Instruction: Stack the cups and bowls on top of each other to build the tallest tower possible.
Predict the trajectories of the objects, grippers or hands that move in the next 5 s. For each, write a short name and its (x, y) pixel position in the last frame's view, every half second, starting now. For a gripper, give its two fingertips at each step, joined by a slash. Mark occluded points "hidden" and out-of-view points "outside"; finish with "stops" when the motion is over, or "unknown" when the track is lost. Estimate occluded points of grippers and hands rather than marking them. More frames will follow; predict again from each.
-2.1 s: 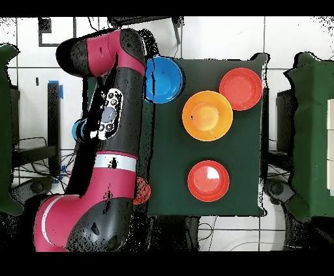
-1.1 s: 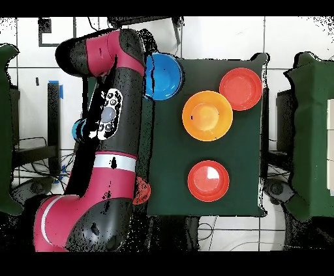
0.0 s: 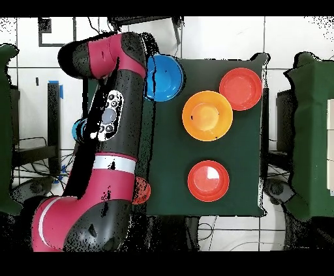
blue bowl: (159, 78) (160, 80) (161, 80) (160, 79) (159, 79) (155, 72) (154, 70) (154, 71) (154, 71) (155, 68) (158, 61)
gripper: (143, 75)/(143, 75) (146, 80)/(146, 80) (146, 77)/(146, 77) (144, 76)/(144, 76) (143, 76)/(143, 76) (139, 76)/(148, 77) (138, 76)/(148, 77) (138, 76)/(148, 77) (138, 75)/(148, 76) (139, 74)/(148, 75) (142, 70)/(151, 71)

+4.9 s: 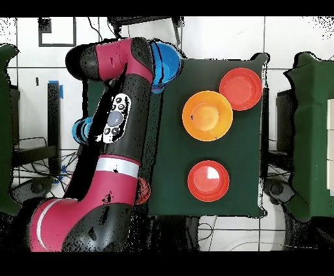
blue bowl: (158, 64) (159, 60) (166, 78) (168, 78) (170, 79) (169, 79) (169, 79) (168, 77) (165, 72) (163, 70) (162, 74)
gripper: (141, 70)/(151, 72) (143, 68)/(152, 70) (149, 72)/(149, 72) (151, 75)/(151, 75) (151, 76)/(151, 76) (151, 76)/(151, 76) (151, 76)/(151, 76) (149, 74)/(149, 74) (146, 67)/(146, 67) (142, 63)/(142, 63) (142, 70)/(142, 70)

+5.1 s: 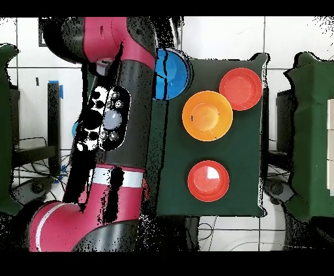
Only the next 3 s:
blue bowl: (162, 74) (159, 67) (151, 64) (156, 64) (151, 73) (151, 81) (156, 83)
gripper: (143, 71)/(143, 71) (140, 67)/(140, 67) (136, 57)/(136, 57) (142, 64)/(142, 64) (139, 72)/(139, 72) (133, 78)/(133, 78) (136, 82)/(136, 82)

